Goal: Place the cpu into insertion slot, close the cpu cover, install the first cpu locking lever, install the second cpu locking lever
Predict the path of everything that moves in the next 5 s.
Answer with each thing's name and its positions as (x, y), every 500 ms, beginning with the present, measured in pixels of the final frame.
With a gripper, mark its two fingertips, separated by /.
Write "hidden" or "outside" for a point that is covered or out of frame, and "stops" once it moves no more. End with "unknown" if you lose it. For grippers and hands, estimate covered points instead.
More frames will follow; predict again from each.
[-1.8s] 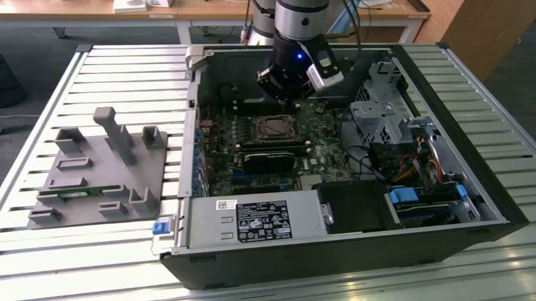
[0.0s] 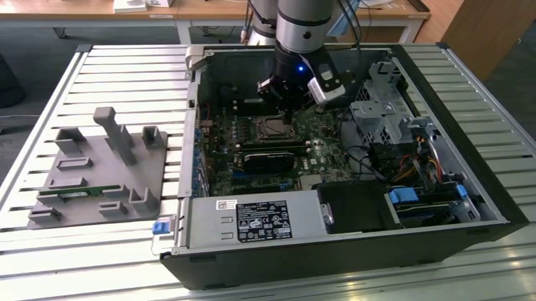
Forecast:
gripper: (286, 126)/(286, 126) (287, 130)/(286, 130) (285, 130)/(285, 130) (285, 132)/(284, 132) (284, 133)/(284, 133) (281, 134)/(281, 134) (279, 135)/(279, 135) (278, 133)/(278, 133) (277, 131)/(276, 131) stops

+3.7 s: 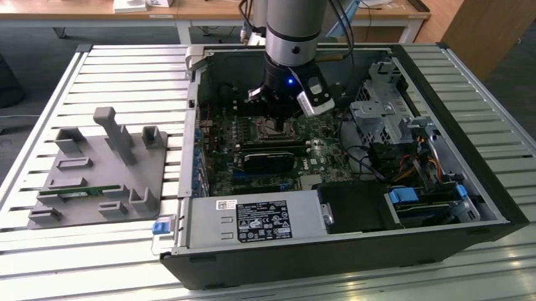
gripper: (278, 132)/(278, 132) (276, 131)/(276, 131) (276, 133)/(275, 133) (272, 135)/(272, 135) (272, 137)/(271, 137) (271, 140)/(271, 140) (271, 140)/(270, 140) (270, 140)/(269, 140) (268, 141)/(267, 141) stops

